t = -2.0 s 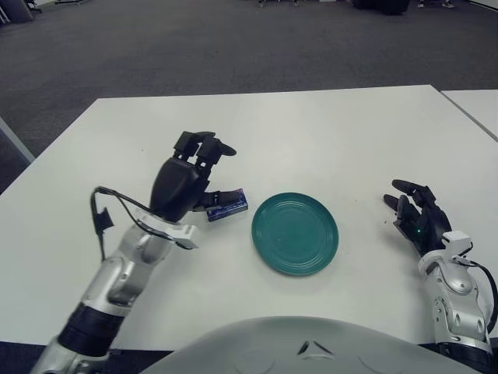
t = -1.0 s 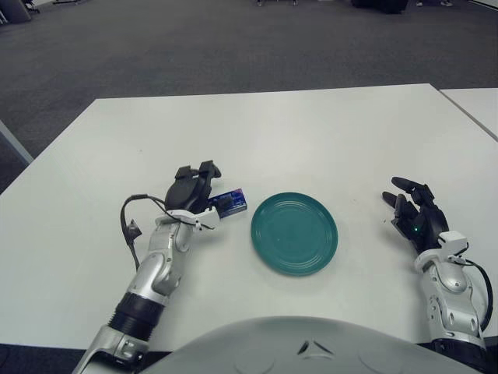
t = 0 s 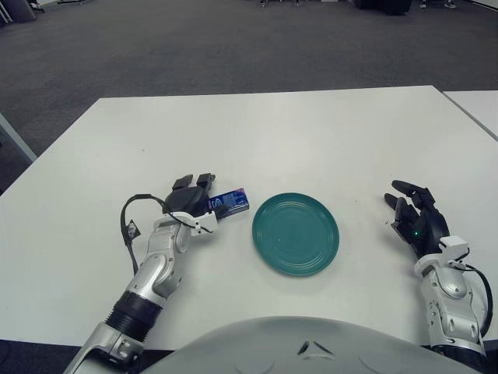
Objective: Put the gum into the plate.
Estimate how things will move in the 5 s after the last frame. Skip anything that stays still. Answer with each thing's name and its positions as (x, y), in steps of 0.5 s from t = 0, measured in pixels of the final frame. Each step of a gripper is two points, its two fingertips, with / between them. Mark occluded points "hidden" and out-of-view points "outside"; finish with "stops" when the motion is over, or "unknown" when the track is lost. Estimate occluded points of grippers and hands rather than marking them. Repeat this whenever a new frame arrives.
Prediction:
blue gum pack: (226, 205) (226, 205) (226, 205) (227, 205) (227, 203) (228, 202) (228, 200) (228, 198) (229, 199) (230, 204) (232, 196)
left gripper: (228, 207)/(214, 177) (230, 212)/(219, 178) (231, 215)/(222, 180) (232, 216)/(224, 185) (232, 216)/(223, 186) (232, 217)/(223, 187) (232, 215)/(223, 185) (230, 214)/(223, 184) (229, 213)/(225, 185) (227, 219)/(229, 189) (228, 210)/(231, 179)

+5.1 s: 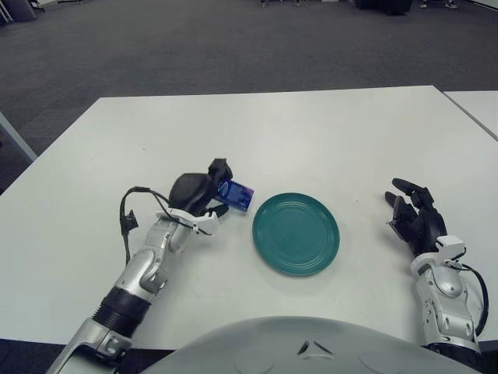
blue gum pack: (233, 194) (249, 192) (268, 204) (281, 212) (286, 218) (287, 224) stops
left gripper: (228, 207)/(231, 176) (246, 206)/(250, 174) (264, 218)/(272, 186) (275, 225)/(288, 194) (280, 231)/(294, 200) (286, 235)/(298, 194) (291, 235)/(300, 182) (293, 235)/(300, 171) (290, 215)/(287, 164) (256, 205)/(253, 163) (226, 202)/(224, 167)
right gripper: (399, 196)/(392, 181) (397, 197)/(391, 181) (394, 199)/(388, 182) (392, 200)/(386, 184) (392, 202)/(386, 185) (392, 203)/(386, 187) (392, 204)/(385, 187) (391, 204)/(384, 187) (390, 205)/(383, 188) stops

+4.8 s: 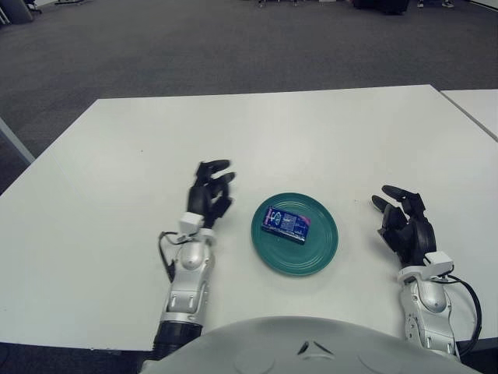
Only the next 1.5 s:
left gripper: (231, 200)/(230, 163) (219, 206)/(216, 172) (209, 227)/(209, 191) (211, 225)/(212, 190)

